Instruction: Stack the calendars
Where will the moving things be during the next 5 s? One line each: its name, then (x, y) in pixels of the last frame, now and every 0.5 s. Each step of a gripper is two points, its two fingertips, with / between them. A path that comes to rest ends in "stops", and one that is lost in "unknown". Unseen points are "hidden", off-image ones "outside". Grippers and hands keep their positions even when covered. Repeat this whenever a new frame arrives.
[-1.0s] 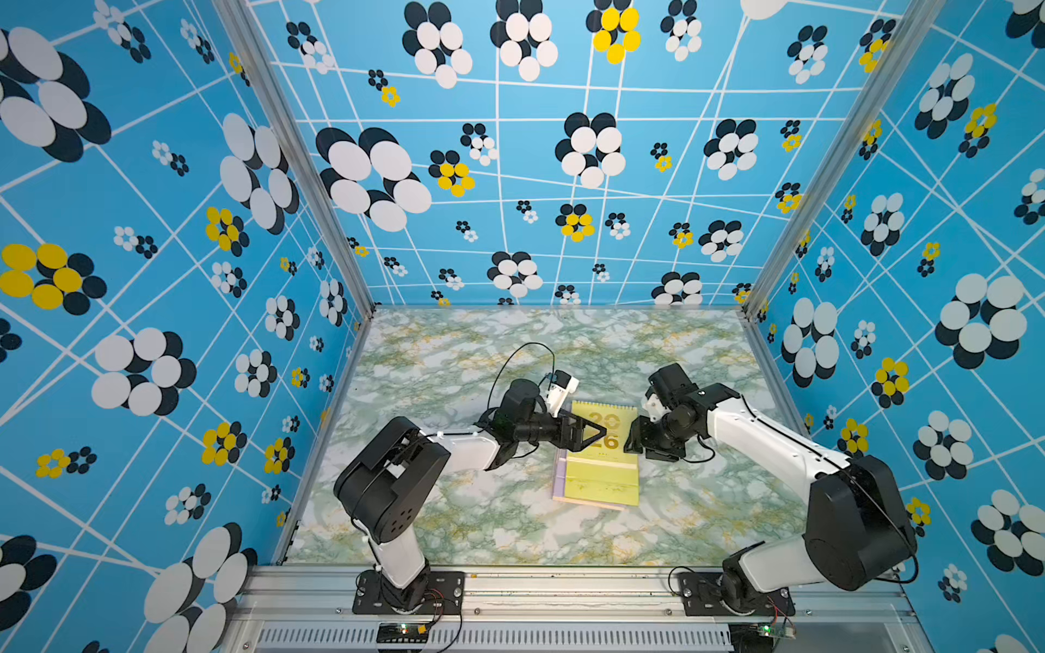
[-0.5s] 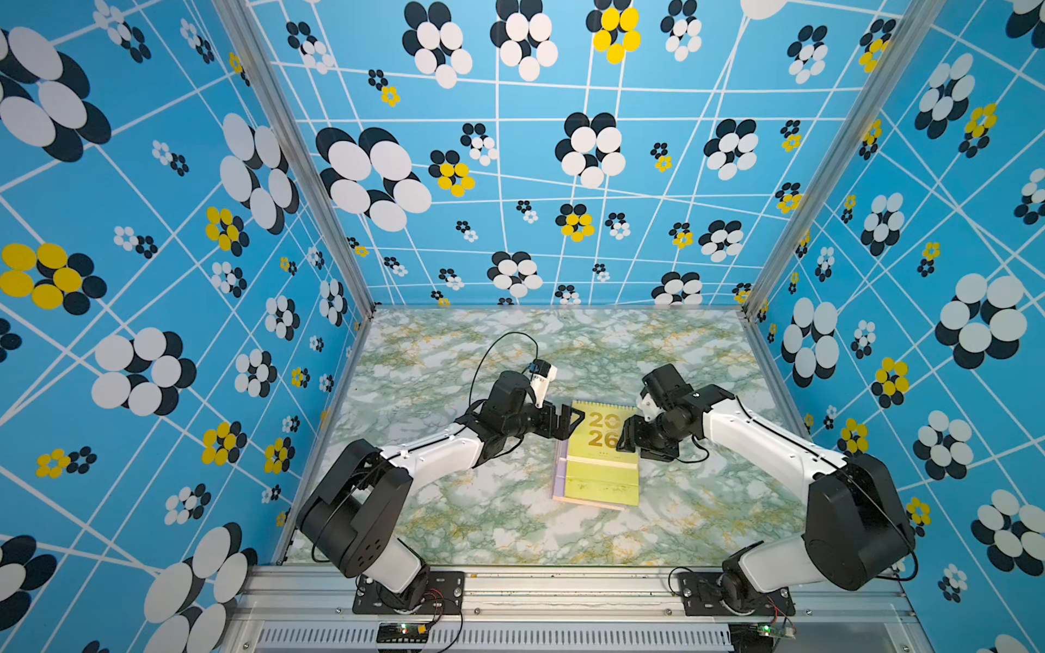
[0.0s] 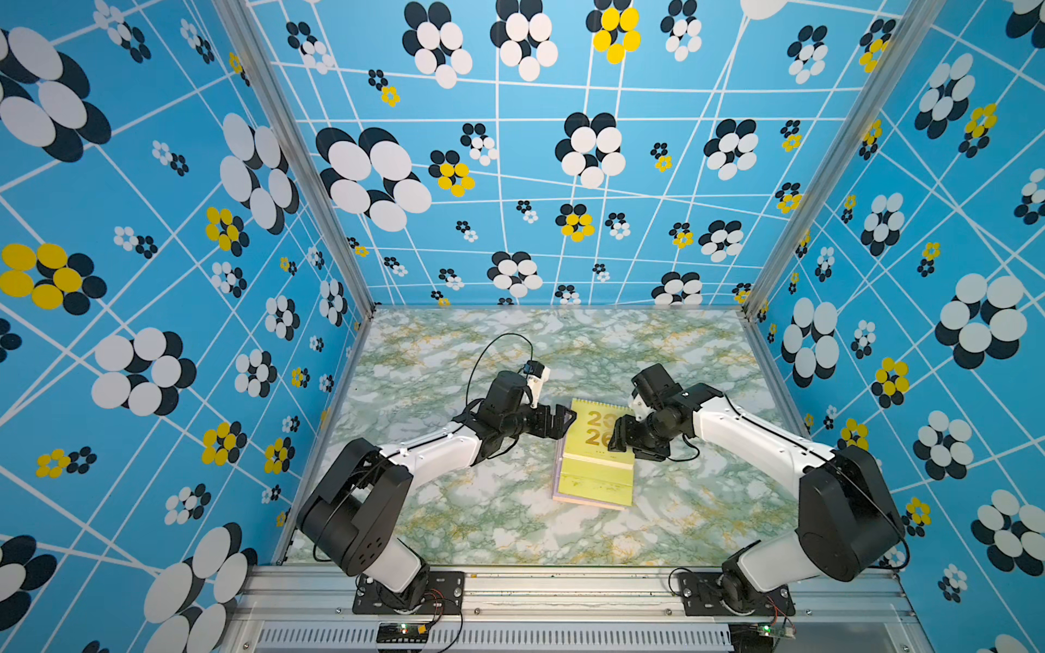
robot's left gripper: (543, 408)/(575, 416) (536, 408)/(568, 414) (533, 409)/(565, 414) (534, 410)/(566, 415) (536, 432)/(568, 439) (546, 448)/(579, 460) (552, 456)/(587, 470) stops
robot's right gripper: (609, 448)/(633, 455) (618, 440)/(642, 449) (609, 433)/(632, 441) (606, 431)/(631, 439) (614, 422)/(637, 430) (611, 421)/(634, 429) stops

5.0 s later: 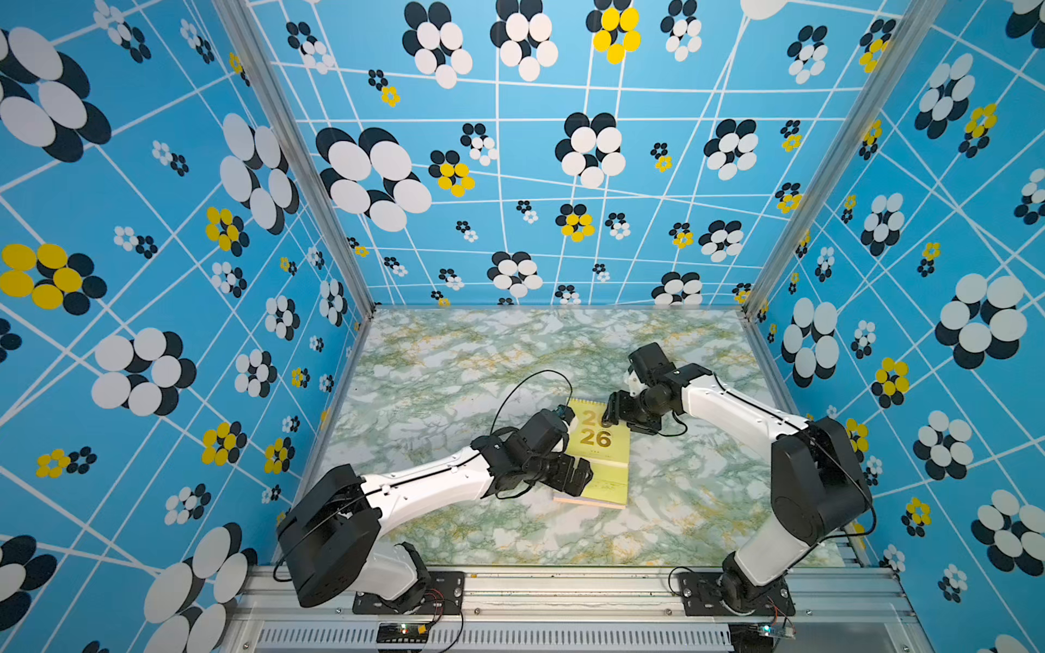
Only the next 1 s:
robot's left gripper: (554, 461)/(591, 477) (481, 390)/(520, 398) (421, 387)/(460, 386)
robot's right gripper: (604, 420)/(627, 427) (657, 383)/(694, 395) (693, 399)/(732, 409)

